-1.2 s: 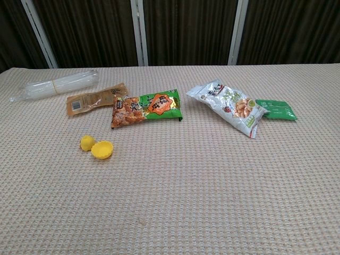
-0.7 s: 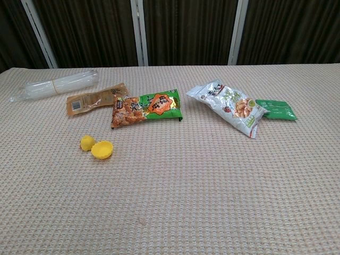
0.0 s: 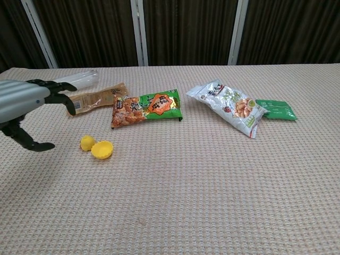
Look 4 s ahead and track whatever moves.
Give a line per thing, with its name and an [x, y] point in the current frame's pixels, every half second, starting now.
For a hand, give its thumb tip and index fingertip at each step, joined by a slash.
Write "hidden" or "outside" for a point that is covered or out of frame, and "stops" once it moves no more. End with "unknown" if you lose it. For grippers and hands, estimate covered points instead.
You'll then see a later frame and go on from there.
yellow toy chick: [87, 143] [87, 143] [87, 143] [87, 144] [90, 139] [95, 139] [100, 143] [102, 148] [102, 148]
robot hand: [54, 146]/[73, 114] [82, 145]/[94, 124] [84, 148]/[93, 130] [84, 152]/[89, 136] [87, 147]/[91, 131] [91, 147]/[96, 132] [96, 150]/[103, 133] [90, 149]/[105, 119] [45, 127]/[68, 73]

